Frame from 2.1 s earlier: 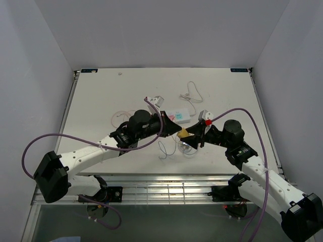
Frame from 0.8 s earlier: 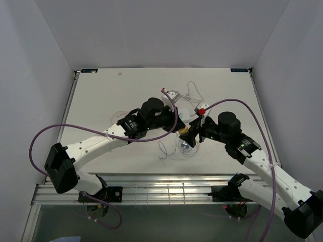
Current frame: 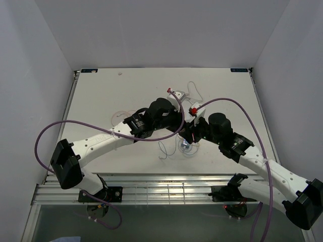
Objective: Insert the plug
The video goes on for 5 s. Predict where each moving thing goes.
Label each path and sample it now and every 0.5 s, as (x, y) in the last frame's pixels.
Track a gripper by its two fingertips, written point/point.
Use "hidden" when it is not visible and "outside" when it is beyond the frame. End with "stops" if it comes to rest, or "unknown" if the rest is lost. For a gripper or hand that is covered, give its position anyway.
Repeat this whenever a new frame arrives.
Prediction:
yellow plug: hidden hidden hidden (198, 114) hidden hidden hidden hidden hidden hidden (161, 118)
robot's left gripper: (187, 125)/(187, 125) (178, 114)/(194, 119) (157, 110)/(173, 111) (128, 126)/(143, 120) (129, 132)/(140, 124) (130, 130)/(140, 123) (131, 131)/(139, 125) stops
robot's right gripper: (179, 132)/(185, 127) (213, 101)/(221, 100) (244, 82)/(252, 85) (192, 110)/(199, 111) (172, 109)/(179, 108) (162, 109)/(169, 108) (159, 108)/(166, 107) (158, 111)/(165, 109) (159, 111)/(166, 109) (157, 112)/(164, 110) (156, 115)/(163, 113)

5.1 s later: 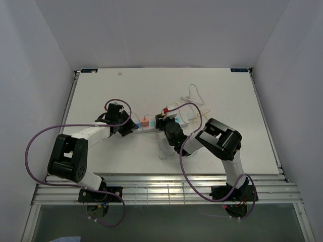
white power strip: (160, 124) (160, 124) (160, 125) (160, 126) (160, 126) (160, 126) (160, 127) (160, 127) (160, 128) (160, 129) (157, 131)
yellow plug: (161, 118) (161, 119) (161, 120) (160, 121) hidden (160, 122) (160, 122) (160, 122) (160, 123) (159, 125) hidden
orange plug: (145, 123) (145, 123) (145, 123) (145, 124) (144, 124) (144, 124) (144, 124) (144, 125) (144, 125) (144, 127) (141, 130)
robot's right gripper: (156, 116)/(164, 114) (156, 117)/(164, 115) (157, 118)/(164, 117) (156, 119)/(164, 118) (156, 120)/(163, 119) (155, 120)/(163, 119) (156, 122)/(163, 121) (156, 124)/(164, 123) (157, 124)/(164, 123) (156, 125)/(164, 124) (154, 128)/(162, 126)

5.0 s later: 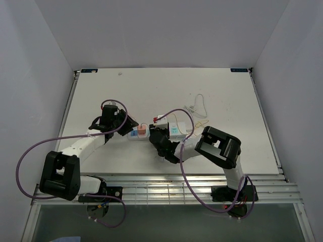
robot's left gripper: (132, 129)/(137, 124) (133, 129)/(138, 124) (132, 128)/(138, 123) (132, 128)/(138, 123) (132, 128)/(137, 123) (131, 133)/(137, 127) (129, 138)/(135, 133) (131, 136)/(136, 132) stops

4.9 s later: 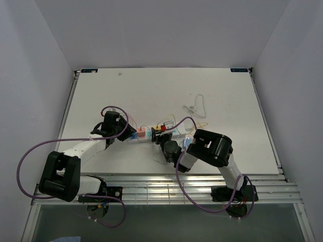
robot's left gripper: (132, 134)/(136, 131) (132, 135)/(137, 131) (130, 132)/(137, 127) (127, 124)/(139, 116) (126, 117)/(139, 110) (129, 120)/(142, 113) (130, 122)/(143, 115) (130, 122)/(143, 116) (130, 123)/(142, 116) (134, 125)/(146, 119) (135, 127)/(148, 121)
robot's right gripper: (152, 129)/(160, 127) (152, 130)/(160, 128) (150, 133)/(163, 128) (151, 128)/(166, 122) (166, 135)/(182, 131) (190, 134)/(205, 136) (190, 112)/(190, 112) (161, 83)/(161, 83) (161, 105)/(176, 101) (187, 135)/(201, 134) (184, 146)/(200, 145)

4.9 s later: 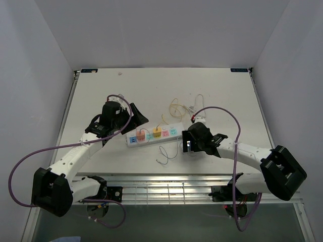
blue plug: (187, 144) hidden hidden hidden hidden hidden (178, 130) (175, 134) (174, 130) (170, 119) (165, 118)
robot's left gripper: (135, 127)/(148, 120) (136, 127)/(148, 121) (135, 128)/(148, 121) (135, 128)/(147, 122) (135, 128)/(148, 122) (158, 120)/(169, 119) (174, 125)/(182, 128) (177, 129)/(180, 130) (175, 124)/(178, 125) (169, 112)/(172, 112) (162, 113)/(165, 112)
robot's right gripper: (184, 147)/(199, 145) (180, 144)/(196, 142) (183, 143)/(198, 141) (184, 145)/(193, 144) (185, 147)/(193, 146) (185, 130)/(193, 126) (173, 135)/(177, 126) (173, 136)/(176, 127) (173, 135)/(184, 120) (175, 133)/(185, 125) (167, 129)/(173, 125)

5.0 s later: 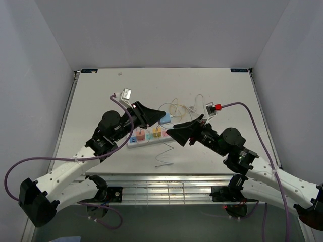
blue plug: (165, 118) (164, 118) (164, 118) (176, 112) (198, 99) (220, 66) (192, 107) (180, 122) (175, 127) stops
robot's left gripper: (162, 113)/(165, 112) (161, 113)/(163, 112) (161, 112)/(163, 112) (163, 112)/(165, 112) (157, 114)/(166, 111) (147, 112)/(160, 107) (127, 128)/(140, 119) (123, 147)/(135, 137) (124, 149)/(136, 139) (124, 147)/(136, 137) (125, 147)/(136, 136)
robot's right gripper: (167, 130)/(173, 125) (162, 124)/(165, 122) (163, 120)/(164, 119) (164, 116)/(165, 115) (194, 100)/(197, 100) (229, 57)/(235, 57) (189, 109)/(191, 105) (175, 124)/(175, 119) (173, 131)/(172, 126) (172, 130)/(171, 125) (172, 129)/(170, 124)

